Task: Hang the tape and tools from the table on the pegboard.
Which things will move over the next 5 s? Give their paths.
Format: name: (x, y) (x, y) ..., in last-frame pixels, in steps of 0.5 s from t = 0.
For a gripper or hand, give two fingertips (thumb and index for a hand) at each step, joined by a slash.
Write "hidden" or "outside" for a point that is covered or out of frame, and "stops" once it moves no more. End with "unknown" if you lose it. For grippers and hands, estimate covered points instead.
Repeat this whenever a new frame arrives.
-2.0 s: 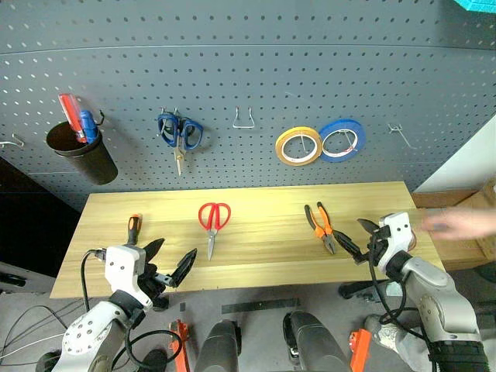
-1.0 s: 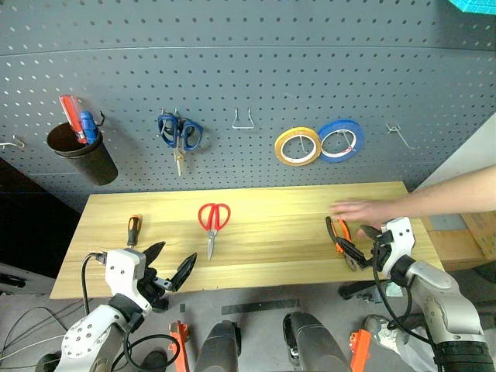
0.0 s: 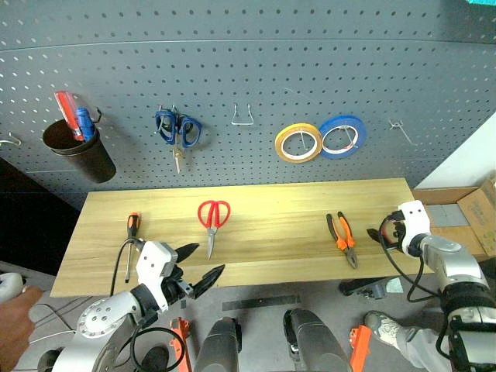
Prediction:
red tape roll: (397, 234) (399, 232) (399, 231) (410, 217) (438, 165) (425, 147) (403, 150) (395, 147) (390, 145) stops
left gripper: (199, 244)/(225, 264) (212, 250)/(238, 273) (212, 245)/(238, 268) (217, 232)/(241, 256) (226, 222)/(249, 248) (231, 221)/(253, 248) (232, 218)/(256, 245) (232, 215)/(255, 242) (230, 214)/(254, 240) (226, 234)/(250, 260) (221, 253)/(245, 280)
right gripper: (367, 230)/(392, 222) (372, 236)/(396, 228) (382, 233)/(397, 228) (393, 217)/(401, 214) (414, 164)/(422, 164) (403, 148)/(411, 148) (381, 152)/(393, 151) (369, 152)/(388, 150) (358, 155)/(389, 148) (346, 195)/(374, 186) (334, 235)/(358, 225)
hand on the left: (0, 281)/(40, 289) (7, 269)/(62, 292) (9, 265)/(63, 291) outside outside outside outside outside outside outside outside

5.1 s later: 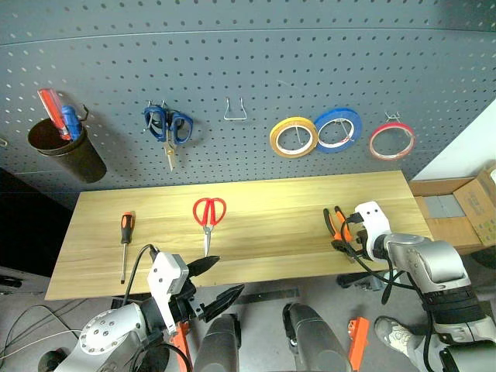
red tape roll: (391, 141) (397, 140) (398, 138) (406, 138) (416, 141) (417, 149) (407, 152) stops
orange and black pliers: (339, 234) (341, 232) (341, 231) (312, 220) (270, 188) (223, 97) (230, 62) (233, 59) (241, 57) (244, 67) (250, 68)
left gripper: (220, 257)/(244, 284) (217, 255)/(243, 281) (216, 254)/(243, 281) (201, 240)/(231, 263) (184, 216)/(218, 236) (178, 175)/(218, 195) (186, 167)/(225, 185) (187, 169)/(227, 187) (187, 172)/(226, 189) (188, 177)/(226, 194) (189, 180)/(227, 197)
right gripper: (332, 243)/(355, 232) (328, 238)/(353, 230) (336, 236)/(350, 232) (308, 229)/(322, 219) (267, 206)/(282, 188) (218, 125)/(240, 104) (219, 82)/(245, 66) (220, 73)/(247, 61) (228, 69)/(255, 57) (232, 80)/(257, 71) (239, 80)/(264, 72)

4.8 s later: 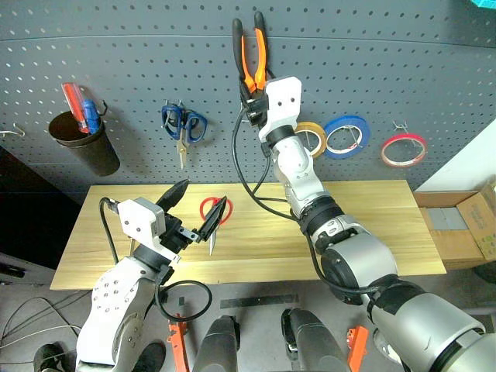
red tape roll: (404, 150) (405, 150) (404, 150) (401, 149) (401, 149) (400, 148) (397, 146) (406, 138) (411, 137) (412, 137) (417, 136)
orange and black pliers: (252, 68) (248, 68) (244, 65) (241, 69) (241, 86) (246, 99) (243, 103) (241, 90) (246, 86) stops
red-handled scissors: (215, 221) (215, 221) (215, 221) (215, 221) (215, 221) (214, 221) (212, 221) (210, 214) (213, 212) (213, 212) (206, 211)
orange and black screwdriver: (133, 240) (133, 240) (133, 240) (133, 240) (133, 240) (132, 240) (132, 239) (127, 233) stops
left gripper: (188, 180)/(226, 196) (189, 181)/(227, 199) (190, 183)/(227, 200) (189, 183)/(226, 201) (187, 184)/(224, 202) (182, 189)/(219, 205) (164, 208)/(199, 217) (171, 219)/(199, 223) (187, 222)/(213, 224) (201, 222)/(219, 223) (202, 222)/(209, 221)
right gripper: (241, 80)/(266, 72) (236, 80)/(262, 71) (233, 77)/(259, 68) (230, 82)/(256, 72) (228, 95)/(257, 84) (226, 104)/(269, 87) (257, 168)/(299, 144) (266, 228)/(290, 202) (262, 217)/(285, 190) (259, 212)/(282, 184) (259, 208)/(282, 181)

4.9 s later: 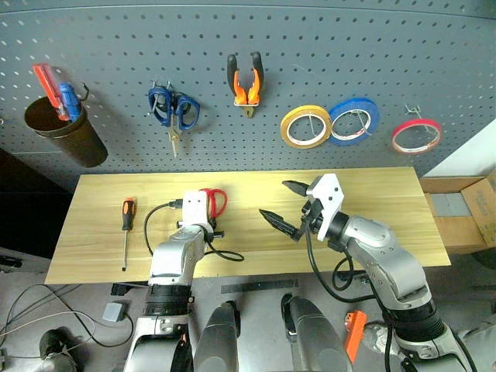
red tape roll: (416, 136) (418, 136) (418, 143) (406, 150) (400, 153) (398, 153) (396, 153) (396, 146) (412, 138) (423, 130) (433, 126)
orange and black pliers: (246, 84) (246, 84) (254, 89) (255, 102) (254, 107) (254, 108) (253, 109) (251, 101) (254, 85) (252, 72) (255, 63)
red-handled scissors: (209, 213) (191, 204) (191, 154) (167, 143) (184, 150) (185, 146) (186, 143) (184, 136) (180, 124) (174, 113) (172, 107)
orange and black screwdriver: (126, 231) (126, 231) (133, 231) hidden (137, 239) (138, 239) (139, 238) (138, 234) (134, 226) (129, 222) (127, 217)
left gripper: (206, 223)/(212, 223) (187, 216)/(195, 215) (181, 164)/(196, 167) (160, 155)/(177, 158) (175, 161)/(189, 165) (151, 185)/(175, 188) (126, 210)/(160, 211) (114, 211)/(149, 211) (103, 216)/(136, 217) (111, 206)/(143, 207) (113, 207)/(141, 209)
right gripper: (259, 209)/(282, 182) (260, 205)/(281, 177) (263, 187)/(282, 155) (260, 181)/(280, 149) (259, 181)/(278, 148) (259, 191)/(277, 159) (258, 201)/(275, 169) (248, 225)/(263, 193) (246, 245)/(260, 211) (246, 252)/(260, 218) (246, 253)/(262, 220)

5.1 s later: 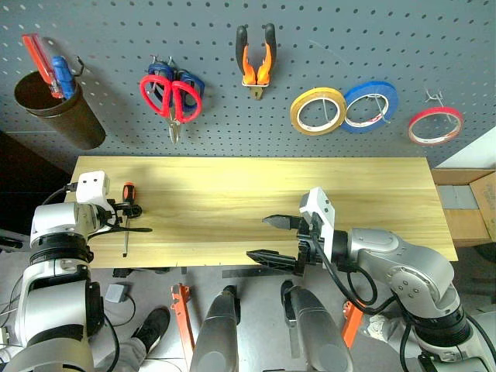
red tape roll: (436, 126) (436, 126) (443, 131) (431, 142) (422, 149) (414, 149) (410, 147) (411, 148) (407, 150) (395, 156) (377, 164)
orange and black pliers: (256, 62) (256, 62) (269, 63) (271, 80) (272, 91) (270, 93) (267, 93) (267, 94) (264, 98) (259, 112) (250, 129)
red-handled scissors: (172, 106) (169, 106) (182, 105) (193, 116) (200, 124) (199, 125) (195, 125) (197, 125) (198, 128) (197, 140) (193, 157)
orange and black screwdriver: (127, 216) (126, 215) (130, 224) (103, 138) (68, 45) (89, 34) (91, 59) (106, 90) (117, 112) (123, 126) (126, 144)
left gripper: (113, 208)/(139, 210) (121, 208)/(131, 208) (126, 222)/(137, 223) (92, 140)/(113, 141) (55, 37)/(80, 41) (78, 23)/(98, 28) (84, 63)/(101, 66) (81, 61)/(124, 72) (106, 84)/(157, 100) (175, 187)/(207, 200) (174, 212)/(205, 218)
right gripper: (246, 253)/(262, 220) (247, 253)/(263, 220) (247, 237)/(261, 205) (236, 211)/(247, 175) (213, 158)/(230, 123) (210, 141)/(231, 107) (212, 139)/(236, 106) (223, 155)/(243, 121) (239, 175)/(257, 142) (278, 200)/(297, 178) (302, 209)/(325, 195)

